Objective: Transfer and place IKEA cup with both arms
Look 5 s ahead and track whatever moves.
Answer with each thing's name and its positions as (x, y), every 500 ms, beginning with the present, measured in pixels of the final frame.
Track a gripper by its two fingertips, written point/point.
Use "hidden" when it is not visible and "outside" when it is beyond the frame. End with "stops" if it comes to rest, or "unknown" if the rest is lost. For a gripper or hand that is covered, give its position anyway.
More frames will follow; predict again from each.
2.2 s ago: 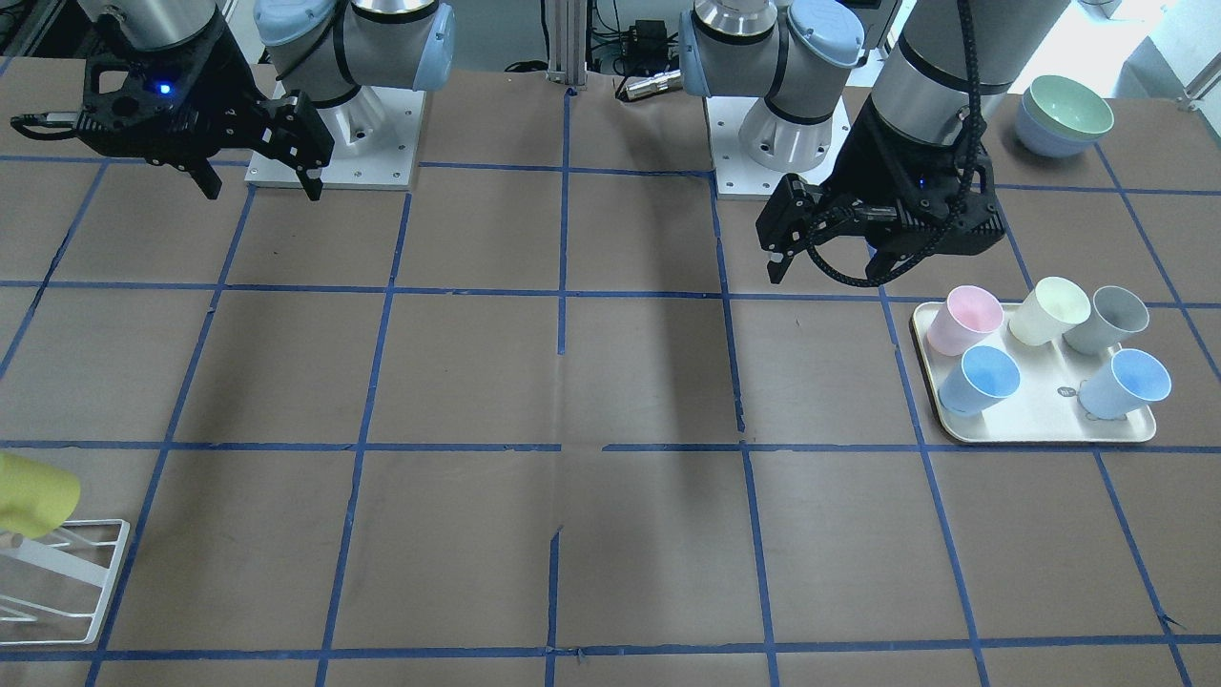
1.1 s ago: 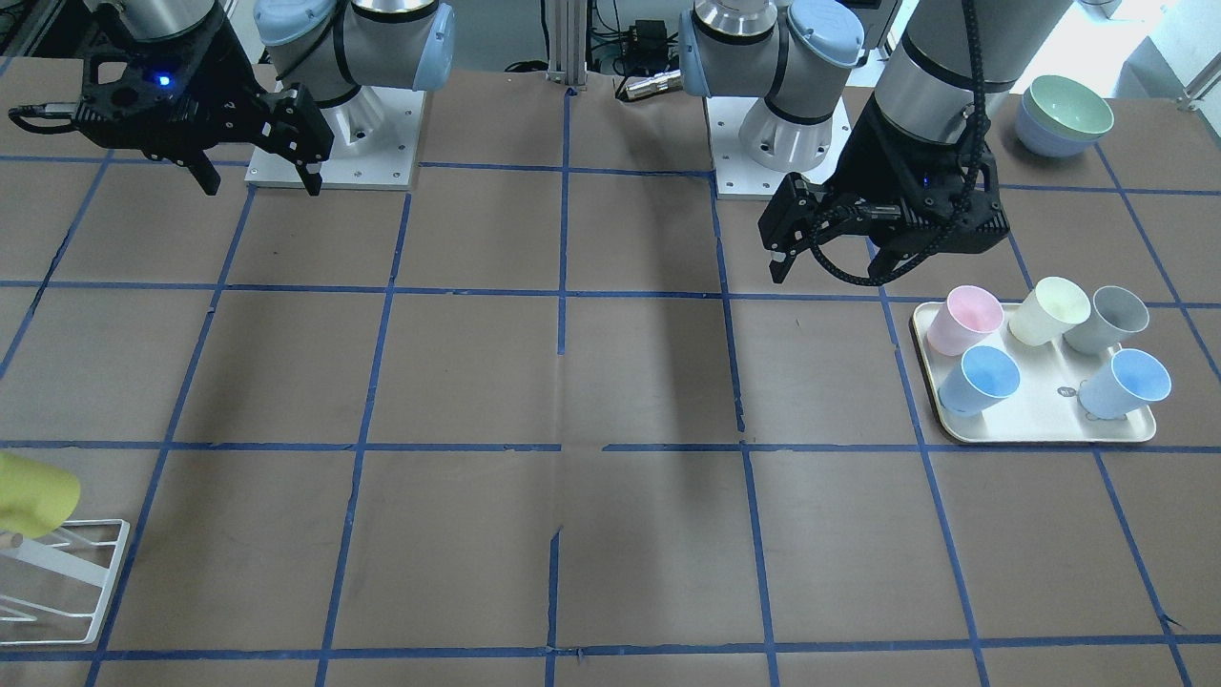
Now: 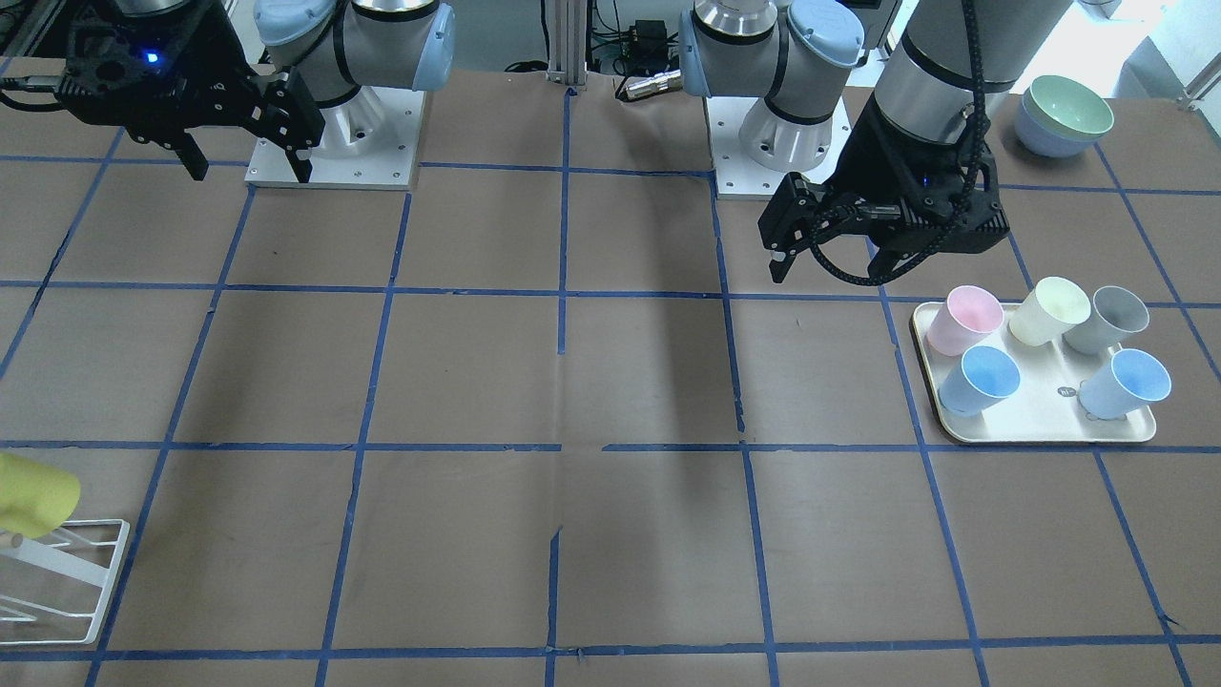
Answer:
robot's right gripper: (308, 183)/(213, 180) (304, 187)/(209, 183) (257, 199)/(163, 192) (137, 239)/(35, 237) (53, 325)/outside (25, 384)/outside (36, 428)/outside (43, 441)/outside (49, 457)/outside (49, 470)/outside (55, 476)/outside

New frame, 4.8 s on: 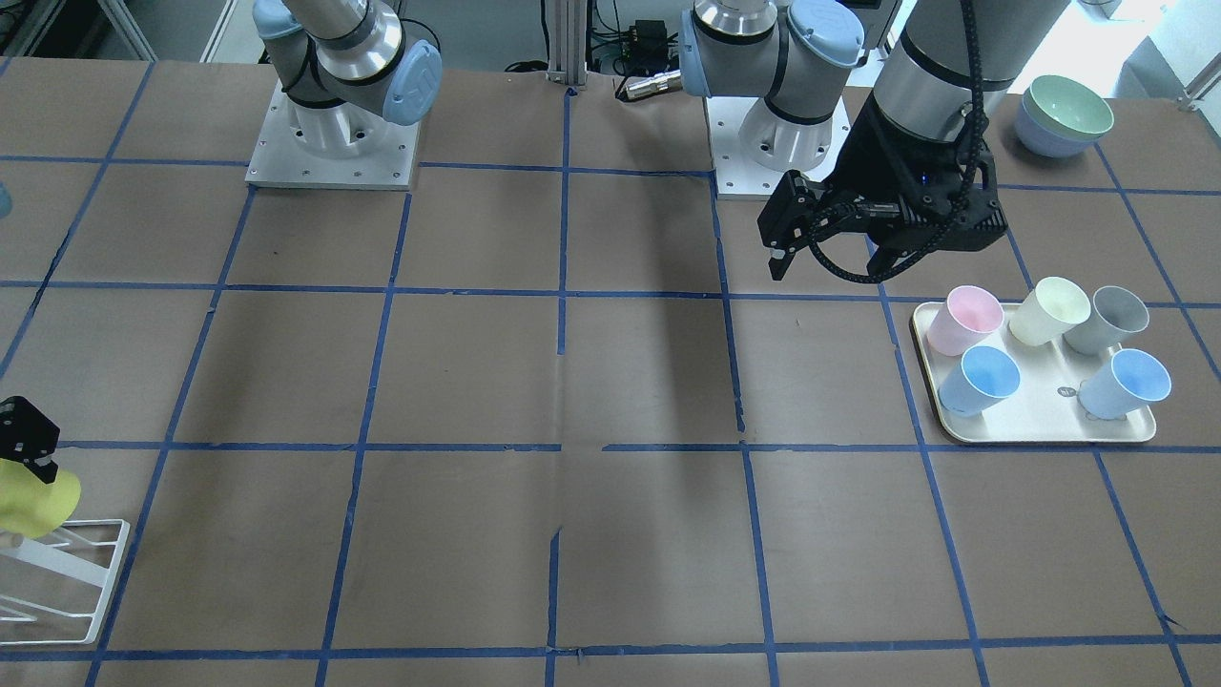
yellow plastic cup: (31, 494) (31, 494) (31, 494) (29, 494) (27, 494) (10, 477) (9, 446) (27, 401) (157, 357) (374, 312) (502, 247)
robot's left gripper: (867, 277)/(778, 274) (867, 277)/(778, 274) (869, 275)/(780, 272) (869, 274)/(780, 271) (871, 273)/(782, 270) (871, 273)/(782, 270) (871, 274)/(782, 271) (883, 272)/(797, 270) (910, 276)/(836, 269) (924, 285)/(866, 266) (827, 295)/(792, 260)
robot's right gripper: (54, 474)/outside (56, 477)/outside (54, 476)/outside (42, 482)/outside (38, 480)/outside outside outside outside (189, 349)/(117, 375) (425, 299)/(368, 329) (541, 195)/(506, 241)

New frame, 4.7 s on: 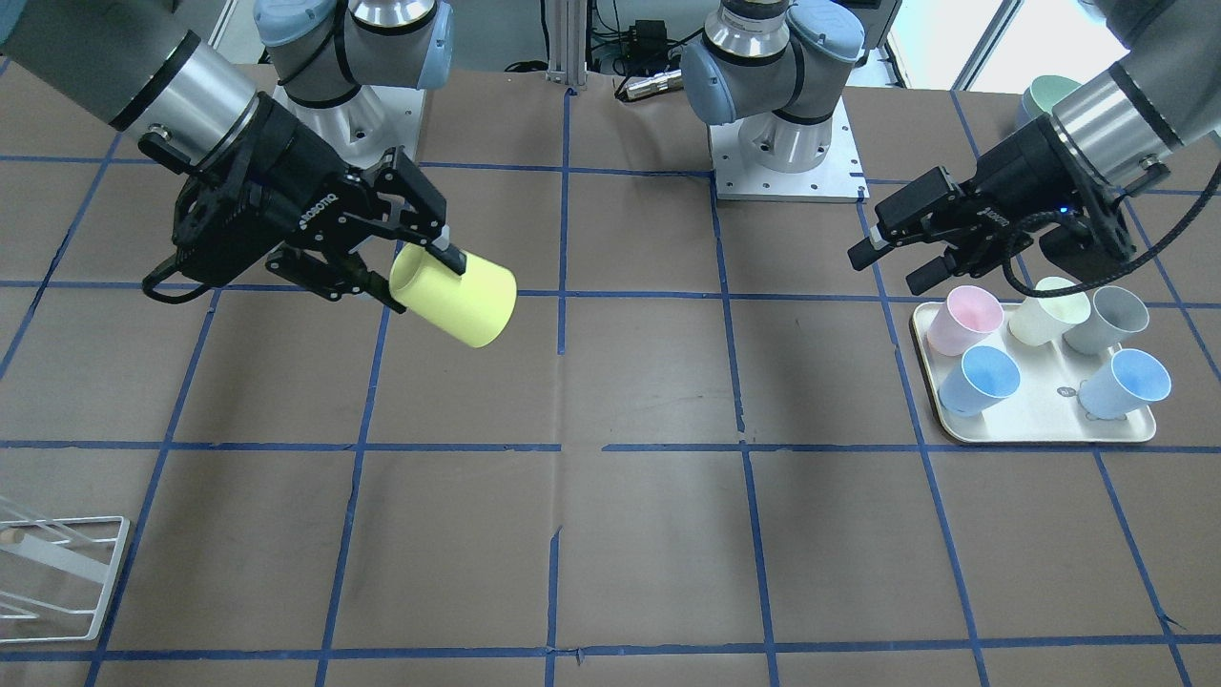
yellow plastic cup: (454, 296) (529, 218) (576, 178) (573, 200) (575, 200) (577, 200) (579, 200) stops
robot's left gripper: (896, 288)/(844, 263) (794, 299)/(768, 259) (730, 284)/(721, 227) (680, 223)/(681, 146) (647, 174)/(647, 85) (632, 173)/(628, 83) (621, 180)/(615, 86) (615, 187)/(608, 94) (588, 171)/(580, 113) (580, 155)/(578, 143) (582, 152)/(582, 149)
robot's right gripper: (478, 262)/(428, 296) (559, 169)/(533, 219) (551, 162)/(550, 212) (551, 201)/(552, 241) (554, 201)/(555, 241) (555, 200)/(556, 240) (555, 197)/(556, 237) (561, 195)/(561, 235) (563, 195)/(563, 235) (563, 198)/(563, 237) (551, 193)/(553, 244)

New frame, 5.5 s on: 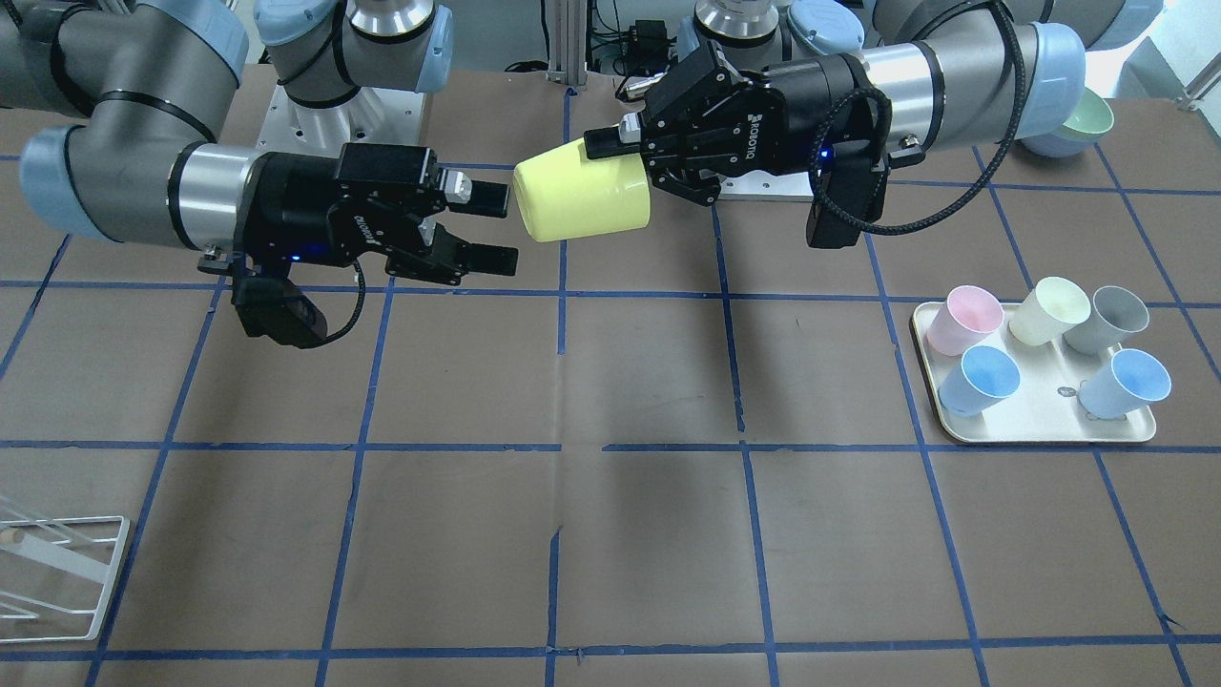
yellow plastic cup: (582, 191) (747, 267) (911, 343) (1010, 380) (1049, 380) (1085, 380) (1071, 380) (1058, 380) (1053, 380) (1047, 380) (1042, 380)
robot's left gripper: (586, 160)/(585, 157) (671, 277)/(669, 276) (877, 351)/(875, 351) (1011, 363)/(1008, 363) (1076, 367)/(1073, 367) (1063, 370)/(1060, 370) (1040, 370)/(1038, 370) (1037, 368)/(1034, 368) (1060, 364)/(1022, 364) (1119, 337)/(1045, 333) (1063, 299)/(979, 296)
robot's right gripper: (471, 231)/(485, 280) (396, 301)/(395, 328) (372, 315)/(333, 320) (352, 291)/(279, 281) (314, 225)/(225, 205) (322, 209)/(234, 188) (328, 214)/(240, 196) (334, 216)/(244, 205) (346, 220)/(259, 211) stops

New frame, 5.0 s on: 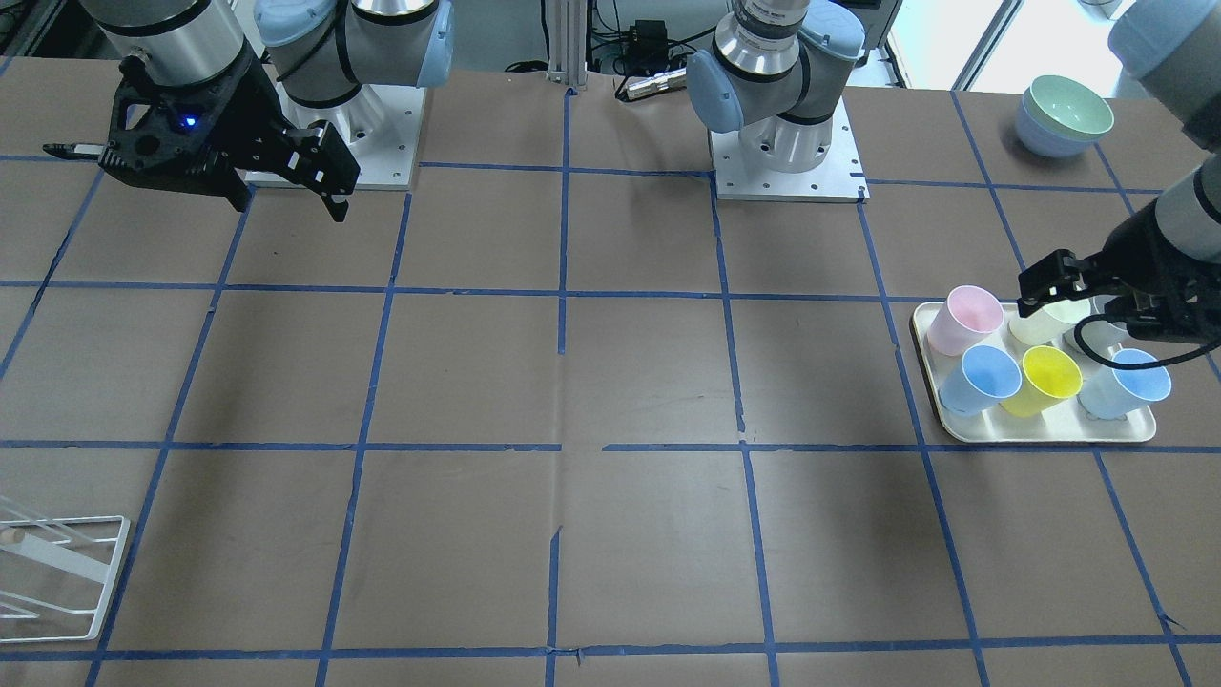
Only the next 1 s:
robot's left gripper: (1072, 302)/(989, 299) (936, 271)/(850, 269) (887, 271)/(800, 273)

